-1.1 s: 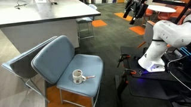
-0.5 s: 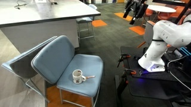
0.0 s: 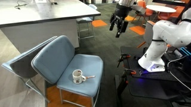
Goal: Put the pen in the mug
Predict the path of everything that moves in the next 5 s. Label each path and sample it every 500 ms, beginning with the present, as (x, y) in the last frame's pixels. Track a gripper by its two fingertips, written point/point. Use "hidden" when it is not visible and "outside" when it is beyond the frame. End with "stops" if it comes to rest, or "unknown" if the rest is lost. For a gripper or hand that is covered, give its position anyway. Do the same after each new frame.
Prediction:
orange and white pen: (90, 77) (90, 77) (90, 77) (90, 77) (90, 77) (90, 77) (90, 77) (90, 76) (91, 73) (89, 68) (84, 66)
gripper: (111, 30)/(117, 36) (99, 52)/(104, 58) (91, 63)/(95, 68) (88, 67)/(92, 72) (86, 71)/(89, 77) (87, 74)/(90, 79) (86, 76)/(88, 79) (86, 77)/(87, 78) (89, 75)/(89, 75) (88, 68)/(88, 68) (81, 65)/(81, 66)

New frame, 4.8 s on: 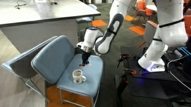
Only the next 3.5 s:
orange and white pen: (85, 65) (81, 67) (76, 69) (73, 71) (75, 72) (76, 74) (77, 75) (78, 75)
gripper: (83, 65)/(84, 66) (79, 67)/(80, 68) (73, 69)/(74, 69) (70, 72)/(71, 72) (72, 72)/(73, 73) (72, 72)/(75, 74) (73, 72)/(78, 76) (76, 65)/(79, 70)

